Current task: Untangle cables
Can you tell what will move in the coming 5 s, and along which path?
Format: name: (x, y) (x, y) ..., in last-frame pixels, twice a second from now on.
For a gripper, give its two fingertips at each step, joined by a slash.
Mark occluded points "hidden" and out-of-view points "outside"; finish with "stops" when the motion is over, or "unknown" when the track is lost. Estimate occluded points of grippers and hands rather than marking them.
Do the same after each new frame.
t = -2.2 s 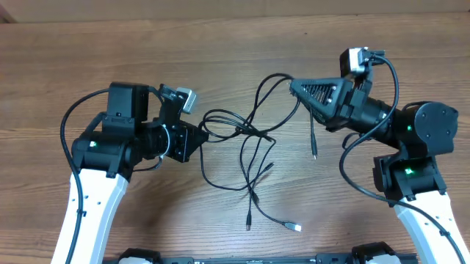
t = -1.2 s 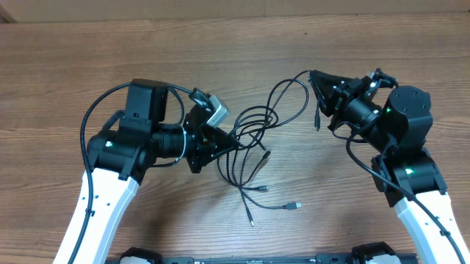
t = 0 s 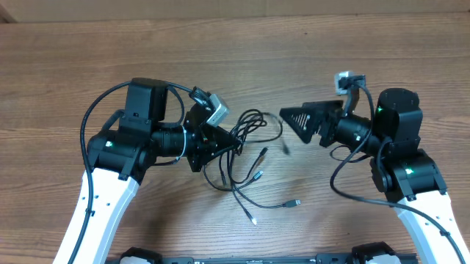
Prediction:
black cable: (244, 148) (244, 155) (252, 157) (258, 161) (265, 162) (281, 141) (293, 129) (293, 142) (289, 158) (285, 168) (286, 173)
black USB cable: (247, 161) (250, 163) (258, 164) (263, 167) (266, 165) (280, 145) (291, 139) (289, 143) (285, 143) (282, 141) (280, 140)
black cable with silver plug: (238, 166) (237, 169) (243, 171) (247, 176) (254, 183) (263, 169) (266, 157) (262, 160) stops
robot's left gripper: (238, 142)/(238, 142) (244, 146)/(244, 146) (253, 153)/(253, 153) (264, 162)/(264, 162) (264, 155)/(264, 156) (243, 135)/(261, 160) (231, 130)/(256, 152) (228, 129)/(254, 150) (227, 130)/(253, 150) (227, 129)/(253, 149) (223, 128)/(251, 146)
robot's right gripper: (282, 114)/(302, 105) (277, 140)/(293, 106) (272, 135)/(285, 102) (257, 140)/(262, 113) (260, 107)/(260, 106) (290, 85)/(290, 85) (311, 56)/(312, 56) (301, 84)/(317, 78) (305, 110)/(338, 105) (344, 117)/(387, 115) (345, 115)/(387, 118)

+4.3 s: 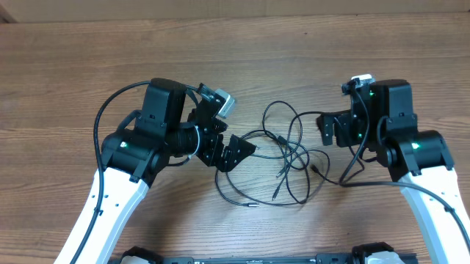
black cable: (285, 166) (285, 171) (286, 176) (286, 180) (286, 180) (285, 180) (282, 170) (272, 147) (255, 123) (243, 102) (218, 78)
black USB cable: (283, 142) (281, 141) (279, 140) (278, 139) (278, 139) (278, 139) (275, 139) (272, 141) (269, 142) (267, 142) (263, 144)
robot's left gripper: (227, 129)/(254, 149) (227, 129)/(253, 149) (218, 134)/(248, 149) (238, 152)/(268, 163) (243, 161)/(273, 167) (266, 167)/(267, 167) (269, 163)/(269, 163) (252, 107)/(252, 107) (221, 87)/(221, 87) (203, 57)/(203, 57) (180, 18)/(180, 19)
robot's right gripper: (321, 121)/(360, 114) (367, 113)/(412, 117) (321, 119)/(360, 121) (318, 117)/(356, 119) (318, 118)/(356, 119) (323, 118)/(350, 119) (323, 118)/(350, 119) (322, 118)/(351, 119) (322, 118)/(351, 119) stops

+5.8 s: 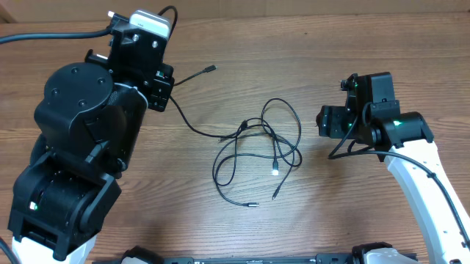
black cable: (191, 92) (184, 99) (153, 99) (151, 79) (201, 92) (195, 51) (70, 38) (26, 88) (28, 131) (31, 175) (40, 171)
robot's left gripper: (149, 34)/(149, 34) (136, 35)/(137, 35) (82, 45)/(82, 45) (102, 37)/(102, 37) (172, 47)/(173, 47) outside outside outside outside outside (1, 158)/(1, 158)

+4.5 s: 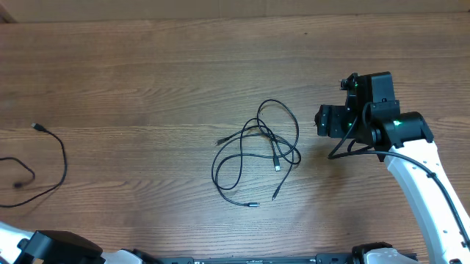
black cable: (31, 175) (40, 171) (50, 167) (57, 164) stops
black USB cable: (260, 146) (260, 146) (260, 146) (260, 146) (260, 146) (260, 146) (260, 146) (260, 146) (260, 146) (256, 138) (249, 126)
robot's left gripper: outside (1, 158)/(1, 158) (45, 169)/(51, 153) (56, 168)/(66, 135) (14, 121)/(37, 86) (144, 83)/(183, 78) (227, 98)/(263, 105) (235, 108)/(271, 114) (224, 118)/(260, 124) (239, 143)/(244, 144) (229, 110)/(229, 110)
robot's right gripper: (318, 119)/(350, 121) (318, 119)/(350, 121) (318, 119)/(350, 121) (318, 119)/(350, 121) (317, 118)/(351, 120) (316, 118)/(352, 120) (315, 120)/(352, 122) (314, 125)/(350, 127) stops

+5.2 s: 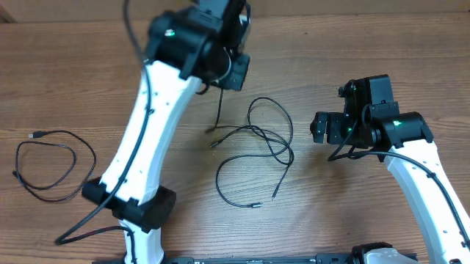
black USB cable: (246, 121) (236, 105) (204, 89) (208, 80) (232, 78) (236, 81) (238, 81) (242, 85) (247, 95) (214, 102) (154, 107)
black cable with silver plug: (256, 160) (243, 159) (209, 158) (203, 158) (220, 160) (225, 162) (225, 162) (238, 161) (270, 157) (292, 154) (306, 151)
robot's left gripper: (231, 79)/(232, 79) outside outside outside outside outside outside outside outside outside outside
robot's right gripper: (313, 128)/(350, 130) (313, 128)/(350, 130) (313, 128)/(349, 130) (298, 131)/(331, 128) (289, 129)/(317, 120) (266, 134)/(288, 124) (229, 122)/(248, 115) (213, 135)/(228, 133) (270, 126)/(270, 126) (349, 116)/(349, 116) (352, 119)/(352, 119)

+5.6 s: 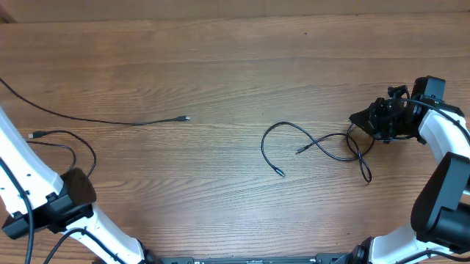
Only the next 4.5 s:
black USB cable: (82, 114) (84, 95) (123, 86) (122, 99) (125, 114) (126, 120) (126, 123) (125, 126) (124, 128) (116, 131)
robot's left gripper: outside outside (155, 34)/(155, 34) (130, 58)/(130, 58) (123, 88)/(123, 88) (127, 107)/(127, 107) (146, 106)/(147, 105) (129, 107)/(128, 107) (118, 117)/(117, 114) (104, 121)/(102, 118)

